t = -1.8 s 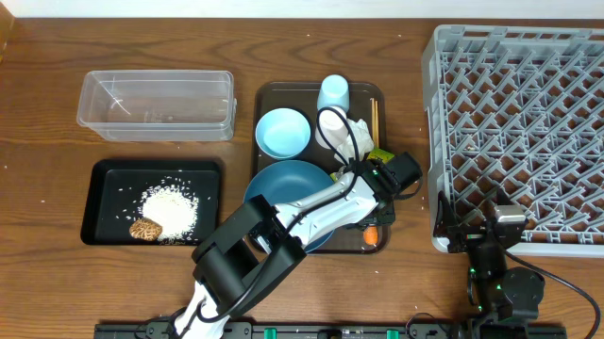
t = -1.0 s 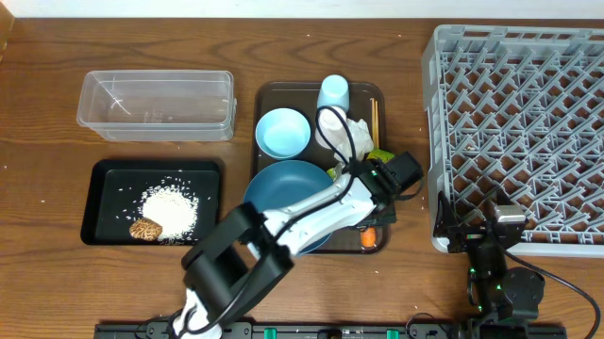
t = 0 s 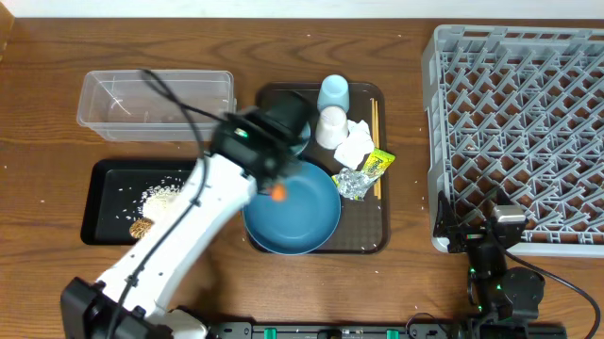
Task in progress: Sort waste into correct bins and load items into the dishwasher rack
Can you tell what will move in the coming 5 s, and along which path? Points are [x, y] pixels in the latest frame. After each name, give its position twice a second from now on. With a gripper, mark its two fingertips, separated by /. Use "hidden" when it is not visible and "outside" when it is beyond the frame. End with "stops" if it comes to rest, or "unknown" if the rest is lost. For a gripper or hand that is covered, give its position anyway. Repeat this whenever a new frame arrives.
orange carrot: [271, 173] [156, 176] [149, 193] [152, 193] [156, 194] stops
robot's left gripper: [262, 170]/[270, 166] [152, 176]/[157, 169] [147, 194]/[150, 187] [150, 198]/[154, 190] [151, 207]/[160, 186] [144, 203]/[156, 177] [151, 161]/[183, 127] [275, 163]/[322, 165] [315, 140]/[363, 148] [336, 162]/[379, 175] [339, 168]/[374, 180]

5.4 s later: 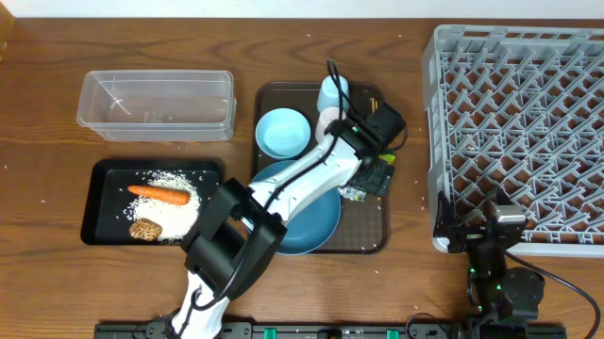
yellow-green foil wrapper: [363, 174] [363, 174] [364, 176] [364, 176] [363, 168] [354, 157] [308, 130] [220, 100] [182, 98] [197, 112] [200, 115]
robot's left gripper: [344, 172]/[380, 186] [348, 170]/[384, 185] [346, 176]/[380, 190] [352, 179]/[372, 188] [364, 177]/[365, 178] [359, 155]/[360, 155] [326, 130]/[327, 130] [210, 97]/[211, 96] [167, 96]/[171, 76] [165, 103]/[175, 65] [192, 82]/[222, 53]

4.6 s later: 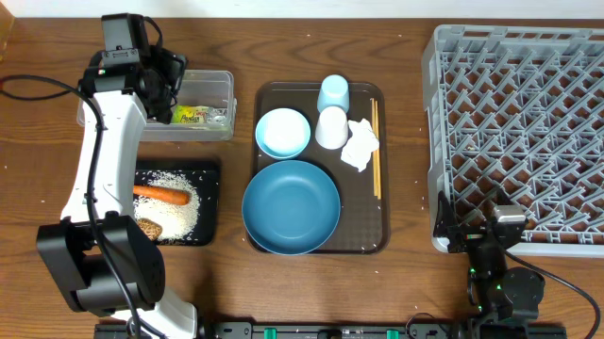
robot's left gripper: [168, 102]/[180, 65] [208, 83]/[241, 58] [250, 130]/[292, 112] [283, 145]/[333, 137] [318, 138]/[364, 136] [348, 146]/[389, 143] [349, 150]/[385, 135] [347, 156]/[381, 139] [348, 159]/[383, 144] [339, 162]/[372, 145] [344, 160]/[364, 149]

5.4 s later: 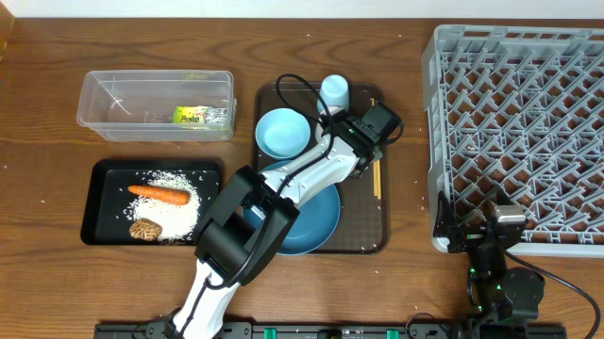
robot's left gripper: [352, 157]/[354, 156] [357, 151]/[358, 150] [326, 115]/[327, 115] [191, 88]/[192, 86] [164, 118]/[177, 78] [196, 94]/[228, 59] [294, 92]/[341, 93] [210, 104]/[257, 92] [112, 162]/[155, 132] [81, 213]/[103, 168] [83, 214]/[104, 168]
robot's right gripper: [443, 193]/[494, 190] [443, 193]/[494, 190] [443, 193]/[494, 190] [443, 193]/[494, 190] [443, 193]/[494, 190] [443, 193]/[494, 190] [443, 193]/[494, 190] [443, 193]/[494, 190] [443, 193]/[494, 190] [435, 192]/[480, 183] [428, 215]/[448, 187]

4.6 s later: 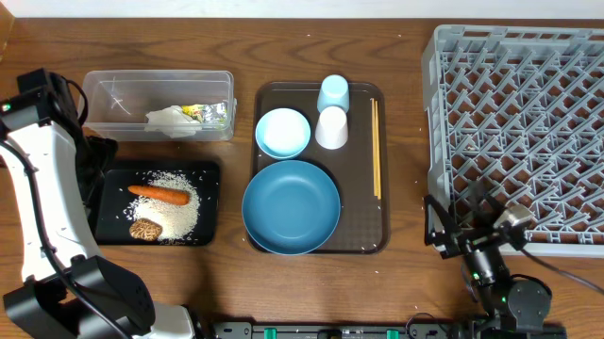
robot's right gripper: [430, 195]/[467, 183] [427, 218]/[447, 188] [431, 174]/[465, 144] [348, 147]/[386, 124] [321, 133]/[367, 113] [315, 127]/[359, 115] [316, 131]/[358, 124] [316, 128]/[358, 121] [323, 118]/[369, 111] [319, 125]/[364, 116] [313, 129]/[357, 117]

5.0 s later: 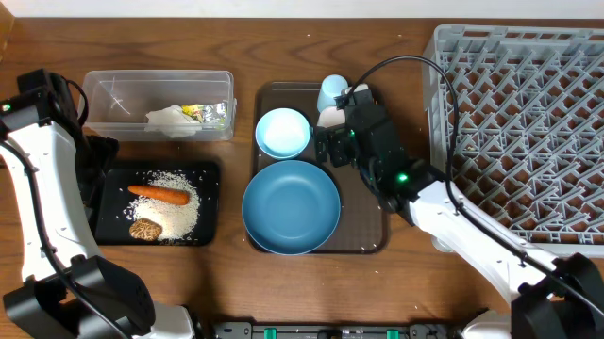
robot's right gripper: [313, 129]/[357, 117] [319, 131]/[365, 119] [316, 133]/[360, 125] [315, 133]/[357, 127] [319, 130]/[353, 125] [317, 126]/[351, 122] [320, 126]/[346, 123] [329, 126]/[343, 124] [320, 113]/[353, 109] [311, 115]/[343, 112] [307, 122]/[339, 120]

